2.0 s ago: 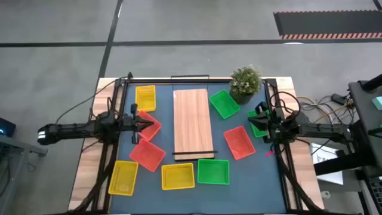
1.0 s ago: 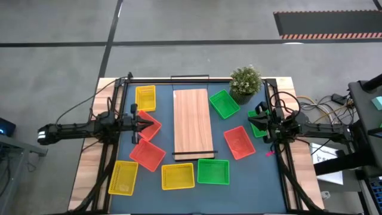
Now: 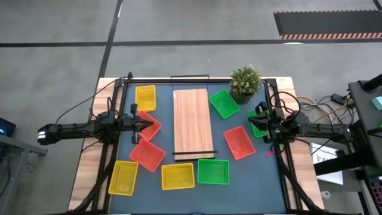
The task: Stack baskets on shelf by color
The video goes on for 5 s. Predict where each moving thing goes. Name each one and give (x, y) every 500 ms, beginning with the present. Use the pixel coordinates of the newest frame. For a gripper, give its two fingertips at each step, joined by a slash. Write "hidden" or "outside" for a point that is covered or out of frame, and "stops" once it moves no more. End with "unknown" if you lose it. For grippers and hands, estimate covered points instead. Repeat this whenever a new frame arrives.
robot's left gripper: (155, 124)/(155, 124) (155, 124)/(155, 124) (155, 124)/(155, 124) (147, 115)/(147, 115) (146, 115)/(146, 115) (149, 116)/(149, 116) stops
robot's right gripper: (243, 120)/(243, 120) (243, 120)/(243, 120) (243, 120)/(243, 120) (243, 120)/(243, 120) (242, 120)/(242, 120) (237, 117)/(237, 117) (226, 118)/(226, 118) (207, 128)/(207, 128) (204, 131)/(204, 131) (228, 127)/(228, 127) (224, 116)/(227, 114)

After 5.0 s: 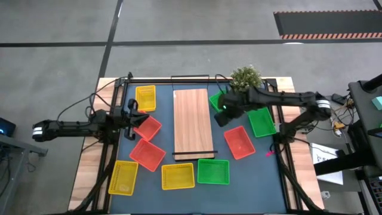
green plastic basket: (224, 104) (224, 104) (224, 104) (224, 104) (224, 104) (224, 104) (224, 104) (219, 100) (196, 104) (190, 103) (190, 101)
robot's right gripper: (224, 116)/(227, 114) (214, 111)/(218, 108) (216, 110)/(219, 108) (215, 110)/(218, 107) (215, 111)/(218, 108) (216, 111)/(217, 109) (216, 110)/(216, 110) (212, 105)/(212, 105) (197, 110)/(197, 110) (192, 109)/(192, 109) (191, 108)/(191, 107)

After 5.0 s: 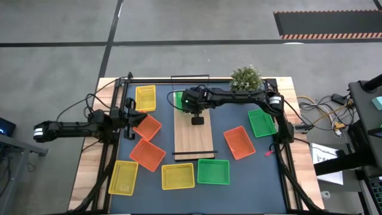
robot's left gripper: (150, 116)/(150, 116) (150, 116)/(150, 116) (150, 116)/(150, 116) (150, 116)/(150, 116) (150, 115)/(150, 115) (150, 115)/(150, 115) (150, 115)/(150, 115) (149, 115)/(149, 115) (151, 112)/(151, 112) (168, 119)/(168, 119) (141, 134)/(141, 134)
robot's right gripper: (191, 108)/(191, 107) (190, 108)/(190, 107) (189, 107)/(189, 103) (184, 109)/(184, 108) (183, 110)/(183, 110) (186, 109)/(186, 109) (190, 116)/(190, 116) (207, 129)/(207, 129) (216, 133)/(216, 133) (219, 132)/(219, 132) (220, 132)/(220, 132)

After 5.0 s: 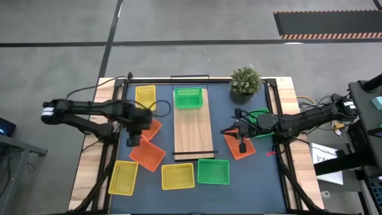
red plastic basket: (146, 125) (146, 125) (146, 125) (146, 125) (146, 125) (147, 124) (157, 124) (171, 126) (176, 126) (179, 125) (180, 124)
robot's left gripper: (141, 134)/(141, 134) (136, 134)/(136, 135) (136, 129)/(133, 134) (138, 130)/(136, 135) (138, 131)/(137, 133) (138, 131)/(138, 131) (152, 130)/(152, 130) (168, 136)/(168, 136) (172, 134)/(172, 134) (177, 132)/(177, 134) (158, 128)/(158, 131)

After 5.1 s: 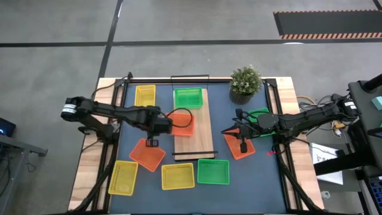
red plastic basket: (180, 124) (190, 122) stops
robot's left gripper: (159, 128)/(158, 129) (171, 129)/(171, 129) (172, 125)/(172, 125) (171, 113)/(171, 113) (176, 128)/(176, 128) (173, 119)/(173, 119) (174, 130)/(174, 130) (175, 127)/(175, 127) (175, 128)/(175, 128) (176, 124)/(176, 124) (175, 119)/(175, 119)
robot's right gripper: (221, 132)/(221, 132) (221, 132)/(221, 132) (221, 132)/(221, 132) (221, 132)/(221, 132) (221, 132)/(221, 132) (221, 132)/(221, 132) (223, 128)/(223, 128) (223, 126)/(223, 126) (216, 124)/(216, 124) (210, 121)/(210, 121) (207, 125)/(207, 125)

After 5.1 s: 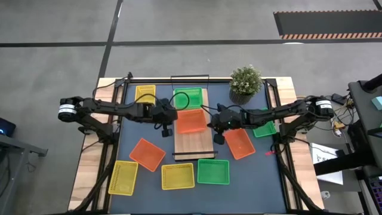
robot's left gripper: (175, 118)/(175, 118) (175, 115)/(175, 115) (175, 115)/(175, 115) (173, 132)/(173, 132) (176, 138)/(176, 138) (177, 135)/(177, 135) (176, 134)/(176, 134) (176, 133)/(176, 133) (176, 134)/(176, 134) (176, 134)/(176, 134) (167, 138)/(167, 138)
robot's right gripper: (206, 126)/(206, 126) (206, 126)/(206, 126) (207, 122)/(207, 122) (212, 130)/(212, 130) (209, 137)/(209, 137) (204, 133)/(204, 133) (203, 130)/(203, 130) (203, 128)/(203, 128) (203, 128)/(203, 128) (204, 128)/(204, 128) (210, 130)/(210, 130)

